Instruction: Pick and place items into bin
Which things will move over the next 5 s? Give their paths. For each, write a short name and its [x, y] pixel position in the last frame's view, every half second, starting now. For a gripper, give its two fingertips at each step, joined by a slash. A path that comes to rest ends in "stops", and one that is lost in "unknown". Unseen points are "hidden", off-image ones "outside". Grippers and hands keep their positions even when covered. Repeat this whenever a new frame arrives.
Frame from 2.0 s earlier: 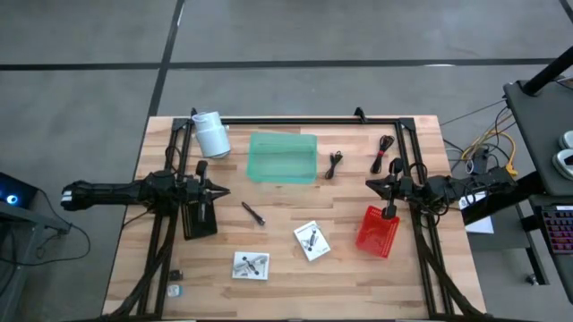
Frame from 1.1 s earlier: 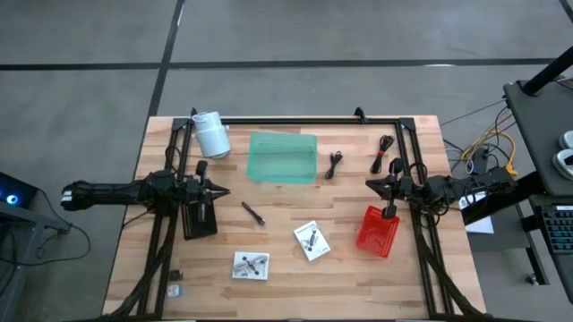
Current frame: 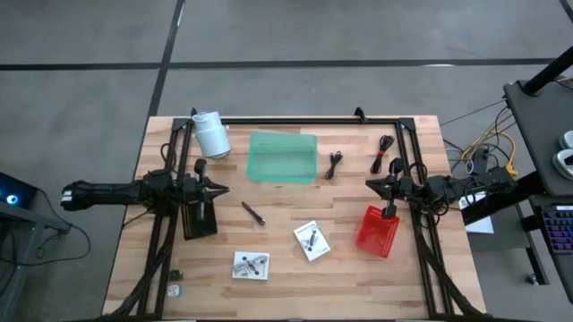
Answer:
robot's left gripper: [230, 189]/[230, 190] [229, 188]/[229, 188] [227, 184]/[227, 185] [227, 174]/[227, 181] [230, 170]/[232, 181] stops
robot's right gripper: [365, 183]/[365, 183] [366, 181]/[366, 181] [369, 177]/[369, 177] [369, 170]/[372, 162] [367, 167]/[371, 158] [367, 148]/[375, 143] [369, 152]/[378, 149] [374, 156]/[384, 154] [377, 164]/[387, 163] stops

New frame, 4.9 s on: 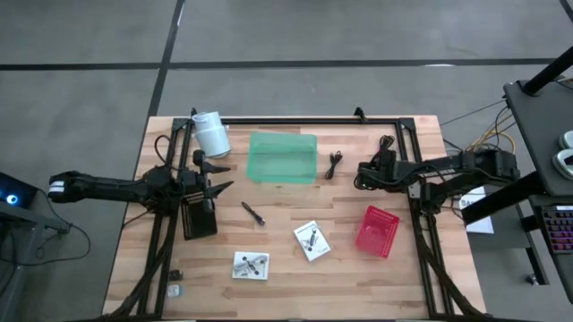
black cable with red tie: [381, 154] [381, 154] [381, 153] [379, 152] [366, 148] [351, 145] [340, 142] [327, 140] [304, 145] [293, 144] [287, 144]
robot's right gripper: [377, 163]/[386, 164] [376, 163]/[385, 164] [373, 163]/[381, 163] [377, 163]/[377, 163] [366, 159]/[366, 159] [353, 153]/[354, 153] [344, 150]/[344, 150] [334, 146]/[334, 146] [316, 150]/[316, 149] [303, 148]/[303, 148] [295, 145]/[295, 145]

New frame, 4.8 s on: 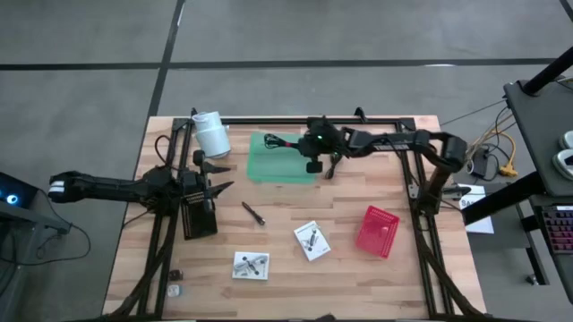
robot's right gripper: [299, 145]/[299, 145] [290, 146]/[290, 145] [293, 144]/[293, 144] [293, 146]/[292, 141] [293, 138]/[293, 133] [313, 149]/[313, 145] [329, 164]/[328, 160] [330, 177]/[328, 169] [328, 177]/[325, 170] [332, 178]/[328, 172] [331, 177]/[329, 173]

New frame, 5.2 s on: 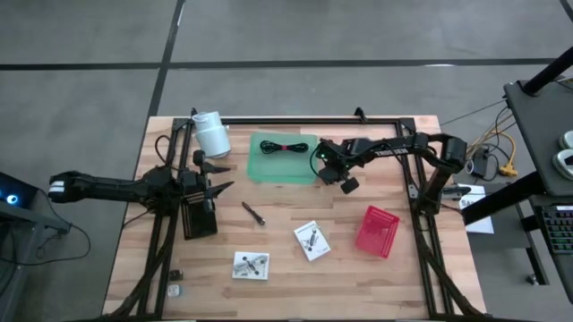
robot's right gripper: [331, 176]/[329, 174] [330, 177]/[330, 177] [328, 174]/[328, 174] [329, 171]/[329, 171] [325, 162]/[325, 162] [316, 155]/[316, 155] [305, 153]/[305, 153] [302, 156]/[302, 156] [304, 159]/[304, 159] stops

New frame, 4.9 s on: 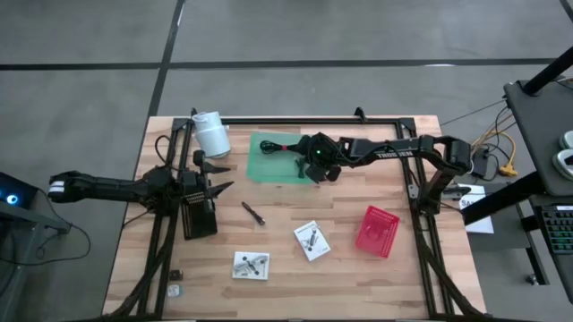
robot's left gripper: [233, 170]/[235, 181] [233, 170]/[235, 181] [233, 170]/[235, 181] [233, 170]/[235, 181] [233, 170]/[235, 181] [239, 172]/[241, 183] [257, 182]/[257, 194] [263, 198]/[261, 210] [254, 203]/[251, 214] stops
robot's right gripper: [306, 161]/[304, 160] [304, 151]/[302, 147] [299, 172]/[297, 169] [303, 163]/[303, 160] [332, 154]/[333, 151] stops

